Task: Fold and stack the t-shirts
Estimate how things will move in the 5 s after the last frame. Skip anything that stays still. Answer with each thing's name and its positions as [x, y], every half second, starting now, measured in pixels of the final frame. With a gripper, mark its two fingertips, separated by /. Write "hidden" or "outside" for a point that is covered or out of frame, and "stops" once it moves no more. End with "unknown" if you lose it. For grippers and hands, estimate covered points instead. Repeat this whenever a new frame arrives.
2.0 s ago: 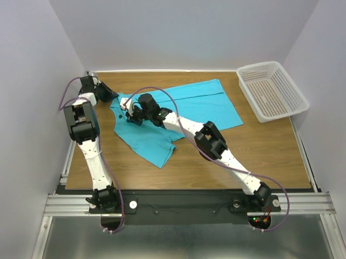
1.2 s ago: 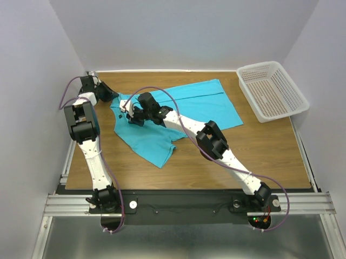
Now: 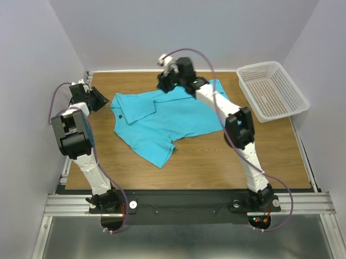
left gripper: [109, 101]/[104, 105] [113, 103]/[108, 107] [112, 105]/[110, 107] [111, 106]/[110, 107] [106, 104]/[105, 106] [116, 118]/[112, 123] [126, 133]/[119, 141] [131, 143]/[125, 151] [135, 150]/[131, 158] [138, 153]/[135, 158] [141, 154]/[139, 157]
right gripper: [158, 78]/[160, 89] [197, 79]/[200, 86] [199, 81]/[202, 88] [201, 82]/[203, 89] [203, 86]/[205, 92] [211, 102]/[212, 109] [218, 118]/[219, 126] [220, 122]/[221, 130] stops

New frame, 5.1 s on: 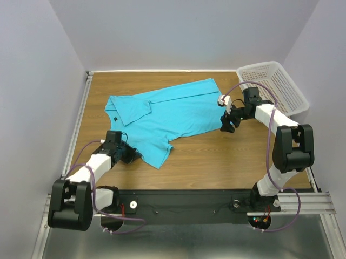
left gripper: [142, 155]/[140, 156] [138, 153]/[137, 155] [138, 153]/[137, 155] [138, 153]/[137, 155] [139, 153]/[138, 155] [138, 146]/[137, 148] [135, 142]/[134, 145] [133, 141]/[132, 144] [134, 146]/[134, 149] [136, 152]/[135, 155] [131, 142]/[130, 145]
right gripper: [222, 121]/[222, 131] [222, 124]/[224, 132] [224, 122]/[227, 129] [228, 121]/[229, 126] [230, 121]/[231, 123] [235, 116]/[236, 118] [237, 110]/[238, 112] [237, 106]/[238, 108] stops

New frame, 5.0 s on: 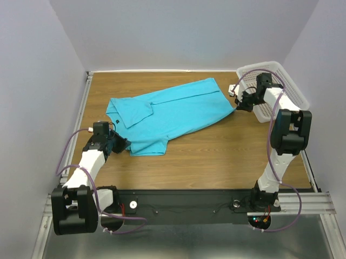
turquoise t-shirt: [168, 114] [168, 115] [168, 115] [169, 115] [169, 115] [169, 115] [169, 117] [170, 119] [171, 123] [171, 124] [174, 130]
left gripper: [131, 142]/[130, 145] [134, 133]/[126, 139] [140, 144]/[132, 151] [141, 135]/[133, 143] [135, 126]/[130, 134] [126, 125]/[124, 136] [128, 131]/[124, 144] [136, 140]/[128, 153] [142, 149]/[133, 160] [140, 153]/[132, 165] [132, 142]/[127, 156]
right gripper: [236, 108]/[236, 110] [235, 108]/[236, 110] [235, 108]/[236, 110] [229, 111]/[230, 116] [192, 137]/[195, 144] [160, 154]/[166, 160] [161, 154]/[165, 158] [164, 156]/[166, 159] [171, 161]/[173, 163] [172, 162]/[175, 165] [176, 166]/[178, 168]

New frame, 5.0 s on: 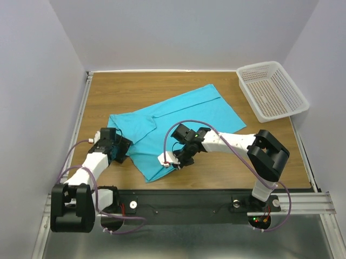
turquoise t-shirt: [174, 130] [175, 132] [175, 132] [175, 132] [175, 132] [175, 132] [175, 132] [174, 132] [165, 127] [162, 125] [162, 125]
left gripper: [132, 142]/[127, 156] [124, 139]/[118, 152] [126, 136]/[119, 145] [129, 134]/[121, 141] [129, 131]/[121, 139] [122, 125]/[116, 131] [118, 120]/[113, 123] [115, 119]/[112, 121] [111, 104]/[109, 106] [108, 93]/[103, 96] [122, 131]/[116, 138]
right gripper: [176, 166]/[178, 168] [175, 168]/[179, 172] [180, 153]/[185, 159] [182, 147]/[187, 155] [177, 153]/[182, 161] [177, 144]/[182, 153] [191, 125]/[194, 135] [196, 121]/[199, 131] [206, 112]/[208, 123] [210, 108]/[212, 119] [216, 111]/[217, 123]

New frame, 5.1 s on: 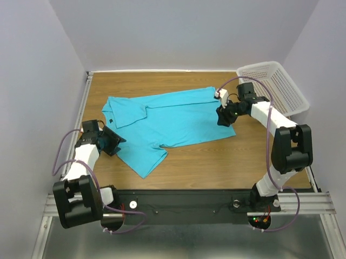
left gripper: [126, 141]/[120, 149] [127, 149]/[122, 159] [134, 157]/[127, 167] [136, 162]/[130, 171] [135, 163]/[130, 170] [133, 165]/[131, 168] [135, 160]/[134, 162] [137, 153]/[136, 155] [138, 154]/[137, 156] [136, 153]/[135, 155] [130, 140]/[129, 142]
right gripper: [217, 112]/[218, 125] [217, 111]/[218, 124] [217, 111]/[218, 124] [217, 111]/[218, 124] [217, 111]/[218, 124] [218, 110]/[218, 122] [222, 120]/[224, 129] [227, 133]/[231, 139] [228, 133]/[231, 137] [231, 122]/[233, 125] [233, 115]/[234, 118]

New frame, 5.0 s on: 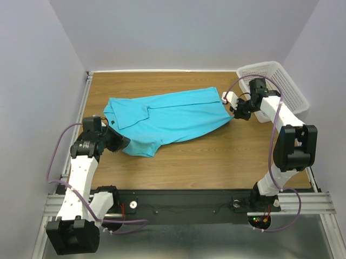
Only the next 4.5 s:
left gripper: [130, 140]/[129, 142] [126, 132]/[125, 134] [123, 124]/[122, 126] [126, 132]/[125, 134] [124, 137]/[123, 139] [122, 135]/[121, 137] [121, 133]/[120, 135] [119, 131]/[118, 133] [118, 124]/[117, 127] [118, 122]/[117, 124]
right gripper: [233, 115]/[234, 118] [234, 115]/[235, 117] [234, 114]/[235, 116] [231, 116]/[232, 117] [229, 115]/[230, 116] stops

